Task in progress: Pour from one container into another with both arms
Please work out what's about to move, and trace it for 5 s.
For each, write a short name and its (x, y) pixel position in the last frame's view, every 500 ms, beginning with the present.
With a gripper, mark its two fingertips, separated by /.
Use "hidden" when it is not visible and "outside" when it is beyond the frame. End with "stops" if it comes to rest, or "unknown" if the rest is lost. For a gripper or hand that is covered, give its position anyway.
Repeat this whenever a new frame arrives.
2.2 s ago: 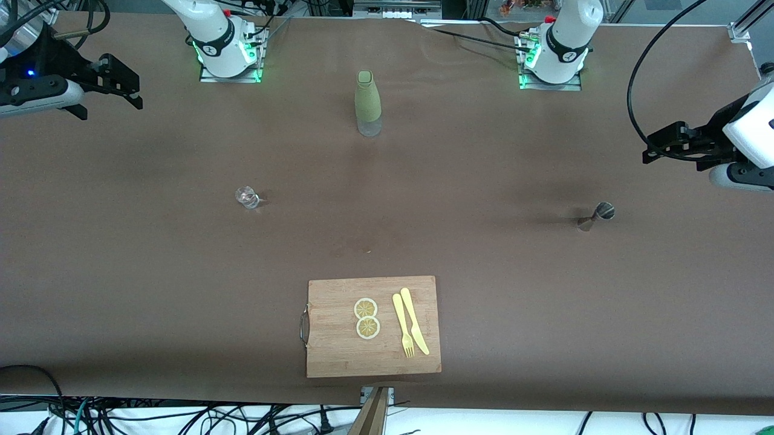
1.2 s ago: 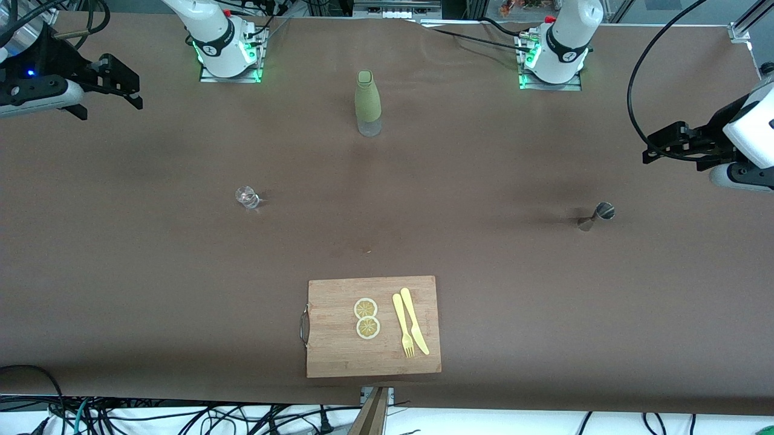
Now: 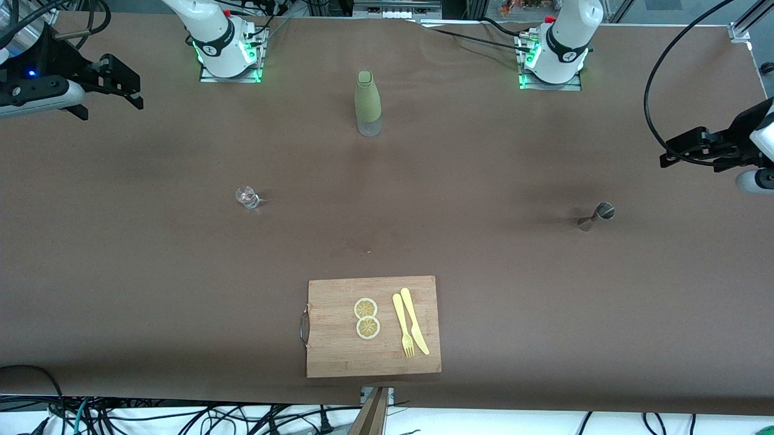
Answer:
robot's left gripper: (664, 166)/(713, 170) (676, 170)/(724, 172) (685, 178)/(731, 177) (703, 172)/(740, 185) (698, 168)/(715, 199) (686, 173)/(688, 208) (663, 182)/(662, 217) (629, 196)/(630, 228) (609, 200)/(612, 231) (593, 202)/(595, 233) (589, 204)/(591, 231)
robot's right gripper: (88, 115)/(139, 106) (90, 116)/(141, 106) (91, 116)/(141, 106) (91, 116)/(142, 106) (92, 117)/(143, 105) (93, 119)/(143, 103) (88, 137)/(130, 107) (91, 172)/(116, 132) (136, 205)/(143, 165) (188, 227)/(188, 194) (219, 229)/(220, 198)

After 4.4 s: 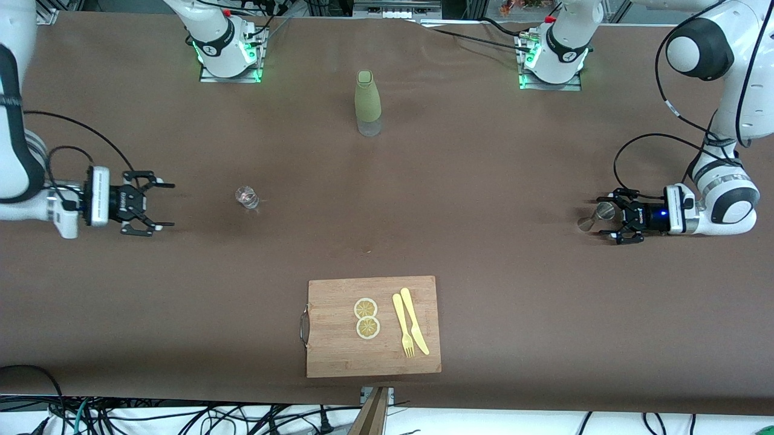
metal jigger: (596, 216) (596, 216) (596, 216) (595, 216) (594, 215) (547, 224) (499, 232) (462, 230) (424, 228) (393, 227) (377, 226)
robot's left gripper: (596, 202)/(598, 233) (590, 203)/(592, 233) (586, 211)/(587, 225) (586, 215)/(586, 221) (584, 215)/(585, 221) (549, 221)/(548, 228) (489, 232)/(488, 239) (442, 233)/(441, 240) (407, 229)/(406, 236) (385, 227)/(385, 234) (373, 225)/(372, 233)
robot's right gripper: (172, 223)/(173, 187) (212, 229)/(212, 198) (239, 224)/(239, 194) (245, 215)/(245, 186) (252, 210)/(250, 182) (254, 211)/(253, 182) (255, 211)/(254, 183) (261, 214)/(261, 185) (265, 208)/(264, 191) (267, 202)/(267, 198) (274, 203)/(274, 199)

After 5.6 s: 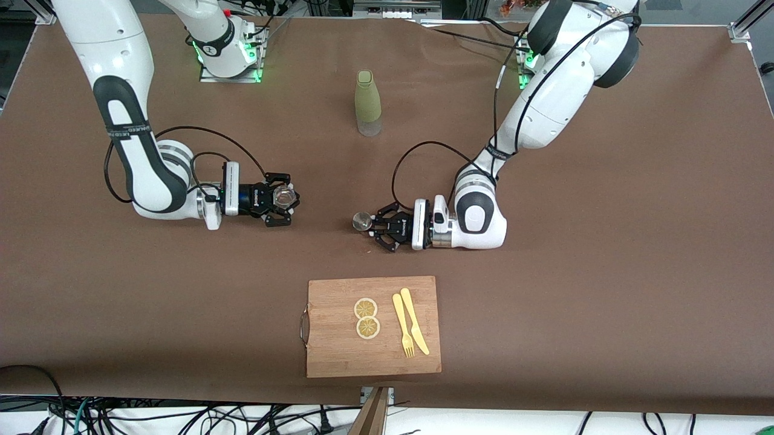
small clear glass cup: (284, 197) (292, 200) (299, 203) (306, 209) (310, 213) (310, 214) (311, 215) (314, 211) (318, 209) (322, 208) (325, 210)
metal jigger: (362, 224) (357, 221) (352, 219) (347, 218) stops
robot's left gripper: (358, 224)/(357, 231) (351, 222)/(351, 229) (348, 219)/(348, 227) (344, 217)/(344, 225) (339, 217)/(338, 225) (338, 221)/(338, 229) stops
robot's right gripper: (306, 202)/(306, 197) (313, 206)/(313, 202) (320, 211)/(321, 206) (326, 216)/(327, 211) (331, 223)/(332, 218) (334, 225)/(334, 221) (328, 224)/(329, 219) (329, 219)/(330, 214) (333, 217)/(334, 212) stops

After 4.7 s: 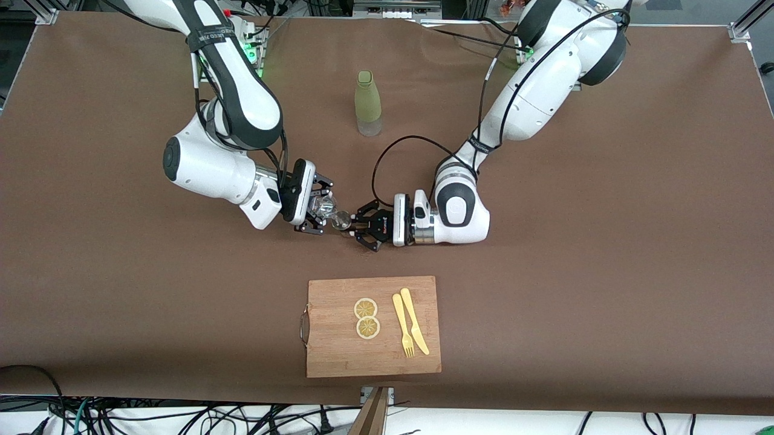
small clear glass cup: (323, 208) (326, 212) (339, 211) (319, 199) (264, 195) (215, 205) (210, 214) (222, 208) stops
metal jigger: (342, 221) (342, 221) (343, 222) (348, 229) (380, 244) (448, 252) (538, 248) (600, 236) (604, 226) stops
robot's left gripper: (338, 224)/(337, 232) (338, 224)/(337, 231) (339, 225)/(339, 233) (342, 229)/(342, 236) (373, 249)/(373, 256) (440, 253)/(440, 261) (531, 248)/(530, 255) (590, 237)/(591, 245) (598, 225)/(599, 232) (594, 220)/(596, 230) (605, 218)/(608, 250)
robot's right gripper: (336, 216)/(337, 211) (337, 220)/(338, 215) (355, 227)/(356, 222) (341, 221)/(344, 216) (296, 216)/(299, 210) (246, 217)/(248, 211) (239, 219)/(240, 214) (246, 211)/(247, 207) (245, 208)/(245, 204) (242, 209)/(243, 201) (228, 219)/(229, 190)

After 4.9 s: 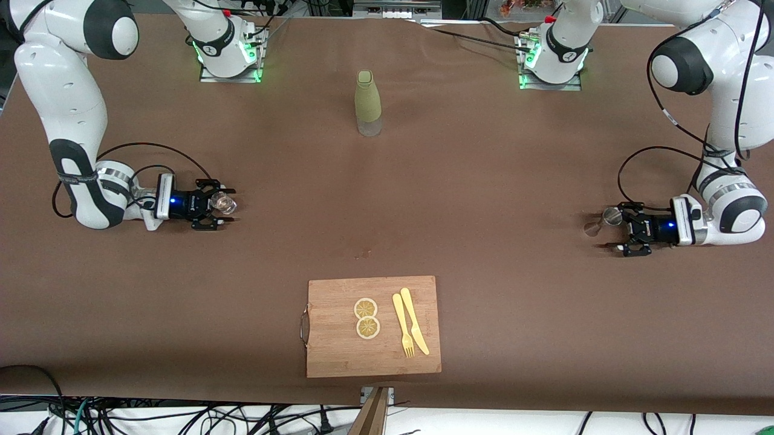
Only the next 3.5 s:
robot's left gripper: (600, 218)/(603, 245) (627, 228)/(629, 260) (641, 231)/(648, 261) (631, 231)/(648, 255) (629, 219)/(657, 243) (664, 205)/(705, 227) (644, 177)/(691, 183) (643, 164)/(692, 166)
robot's right gripper: (233, 218)/(235, 193) (205, 219)/(205, 190) (152, 219)/(151, 187) (94, 204)/(100, 165) (53, 165)/(85, 130) (58, 131)/(106, 116) (61, 128)/(111, 120) (71, 125)/(121, 120)

